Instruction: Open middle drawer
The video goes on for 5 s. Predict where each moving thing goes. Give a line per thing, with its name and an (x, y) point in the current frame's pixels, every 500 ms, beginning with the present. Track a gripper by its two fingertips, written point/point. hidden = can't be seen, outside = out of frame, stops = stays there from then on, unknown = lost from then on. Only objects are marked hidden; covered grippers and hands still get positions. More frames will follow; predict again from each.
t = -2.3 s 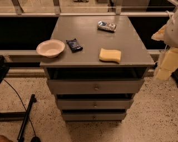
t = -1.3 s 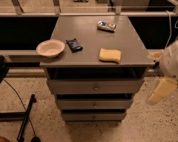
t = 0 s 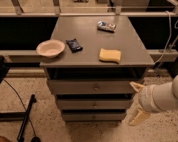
robot gripper: (130, 83)/(130, 124) (127, 85)/(128, 125) (123, 87)/(126, 126) (124, 96)/(129, 134) (126, 98)/(133, 136) (129, 100)/(133, 136) (126, 102)/(131, 136) (121, 104)/(128, 137) (119, 104)/(126, 136) (117, 104)/(125, 134) (116, 103)/(124, 132)

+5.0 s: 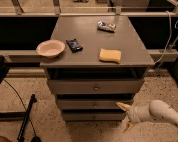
gray wooden drawer with knob: (95, 103) (95, 103) (95, 103) (95, 103) (95, 103) (95, 103) (95, 104) (95, 107) stops
robot gripper: (116, 103)/(124, 132) (117, 101)/(125, 129) (117, 99)/(124, 125) (118, 96)/(123, 123) (118, 96)/(121, 119) (117, 96)/(119, 115) (117, 101)/(119, 119) (117, 109)/(122, 128) (118, 113)/(125, 136) (118, 112)/(125, 139) (116, 107)/(124, 134)

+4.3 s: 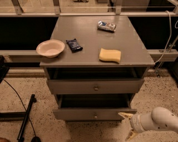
gray wooden drawer with knob: (95, 108) (95, 108) (95, 108) (95, 108) (95, 108) (95, 108) (95, 108) (95, 110) (95, 114) (95, 117) (95, 117)
robot gripper: (118, 113)/(126, 141) (116, 108)/(124, 136) (114, 103)/(122, 131) (115, 104)/(122, 129) (115, 105)/(122, 127) (115, 106)/(119, 124) (114, 106)/(117, 122) (114, 110)/(117, 126) (114, 119)/(117, 130) (115, 125)/(118, 133) (119, 125)/(121, 134)

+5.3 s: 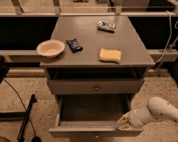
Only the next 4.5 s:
gray wooden drawer with knob: (95, 117) (95, 117) (95, 117) (95, 117) (95, 117) (95, 118) (96, 120) stops
robot gripper: (117, 123)/(119, 129) (114, 117)/(115, 120) (113, 117)/(113, 119) (113, 119)/(113, 121) (112, 122)/(112, 124) (112, 124)/(113, 126) (113, 126)/(114, 129) (114, 127)/(115, 129) (114, 128)/(115, 130) (116, 127)/(116, 130)

